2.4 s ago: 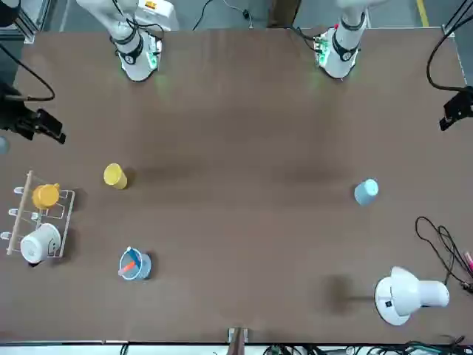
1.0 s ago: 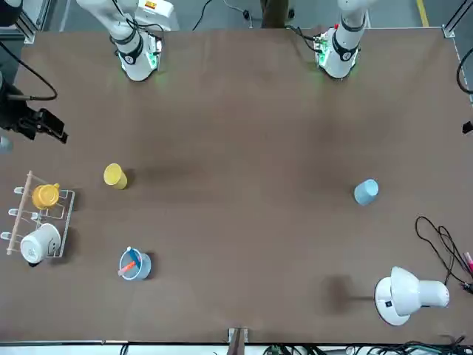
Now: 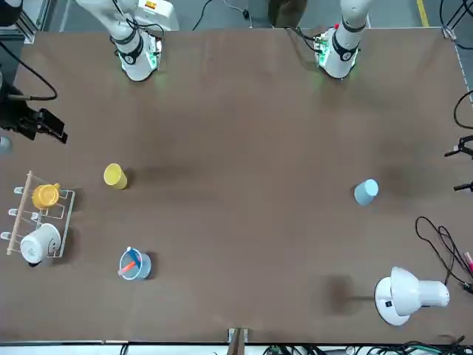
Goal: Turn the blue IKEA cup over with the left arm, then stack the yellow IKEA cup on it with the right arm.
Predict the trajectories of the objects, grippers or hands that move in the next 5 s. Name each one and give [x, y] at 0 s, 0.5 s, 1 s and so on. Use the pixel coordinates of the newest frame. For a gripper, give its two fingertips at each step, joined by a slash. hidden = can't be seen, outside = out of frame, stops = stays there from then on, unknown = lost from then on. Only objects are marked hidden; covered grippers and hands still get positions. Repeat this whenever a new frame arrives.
right gripper: [445, 155]/[455, 189] [409, 171]/[412, 203] [392, 175]/[394, 205] [381, 175]/[382, 203] [375, 175]/[377, 203] [369, 180]/[370, 208] [366, 179]/[367, 206] [364, 180]/[365, 206] [364, 184]/[366, 208] [371, 186]/[371, 209] [370, 182]/[371, 207]

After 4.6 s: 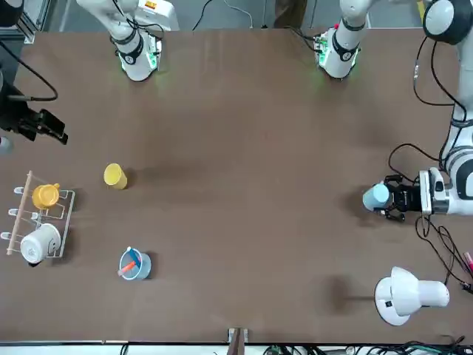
blue plastic cup: [376, 197] [370, 193] [355, 194] [333, 198] [310, 196] [287, 184] [268, 183] [262, 174] [256, 174] [250, 173] [244, 173]
right gripper: [375, 186]/[374, 209] [369, 181]/[370, 206] [354, 183]/[356, 208] [332, 187]/[335, 212] [310, 185]/[312, 210] [287, 173]/[286, 197] [268, 172]/[265, 195] [265, 163]/[258, 186] [259, 162]/[251, 185] [253, 162]/[245, 184] [248, 161]/[238, 183]

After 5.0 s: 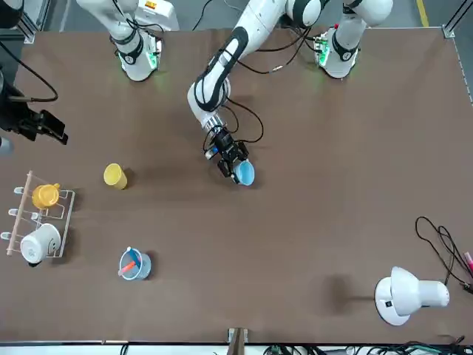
left gripper: [66, 145]/[68, 137] [66, 145]/[68, 137] [66, 145]/[68, 137] [66, 145]/[68, 137] [66, 145]/[68, 136] [66, 144]/[68, 136] [61, 144]/[64, 137] [64, 147]/[67, 139] [69, 155]/[71, 147] [72, 166]/[73, 158] [84, 167]/[86, 160]
right gripper: [248, 161]/[238, 183] [248, 162]/[238, 183] [248, 163]/[237, 183] [247, 162]/[237, 182] [246, 155]/[235, 174] [245, 149]/[233, 166] [286, 167]/[284, 189] [367, 186]/[354, 200] [389, 148]/[377, 158] [419, 137]/[457, 138] [420, 137]/[459, 138]

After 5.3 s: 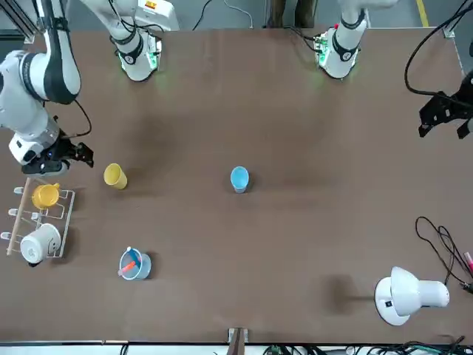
yellow plastic cup: [115, 176] [115, 176] [115, 176] [115, 176] [115, 176] [115, 176] [115, 177] [115, 179] [116, 181] [120, 185] [128, 187]
left gripper: [92, 167]/[93, 160] [96, 163]/[97, 157] [105, 167]/[107, 160] [110, 172]/[111, 164] [106, 176]/[109, 168] [107, 180]/[110, 172] [109, 182]/[112, 174] [109, 184]/[112, 176] [111, 186]/[114, 178] [114, 188]/[118, 180] [122, 189]/[126, 181]

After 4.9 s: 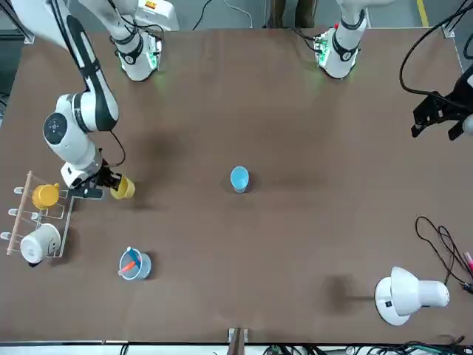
yellow plastic cup: [123, 188] [150, 183] [178, 178] [200, 177] [213, 183] [226, 178] [232, 177] [235, 178] [236, 179] [242, 176] [242, 176]
left gripper: [117, 190]/[120, 182] [144, 186]/[149, 176] [171, 182]/[178, 171] [194, 180]/[201, 169] [209, 181]/[216, 175] [225, 175]/[231, 170] [231, 174]/[237, 168] [233, 175]/[239, 170] [235, 176]/[241, 171] [236, 180]/[243, 171] [236, 183]/[242, 174]

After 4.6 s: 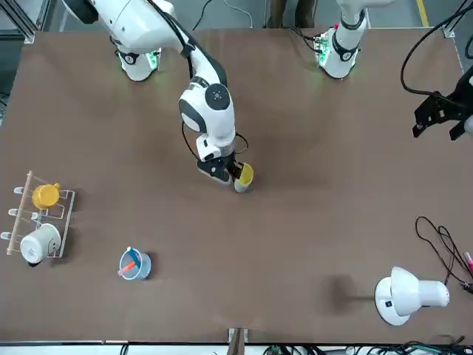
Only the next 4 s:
left gripper: [236, 180]/[243, 171] [235, 184]/[241, 175] [229, 191]/[234, 182] [200, 206]/[207, 196] [166, 213]/[172, 203] [125, 210]/[129, 199] [76, 184]/[79, 176] [52, 173]/[55, 166] [39, 169]/[42, 161]

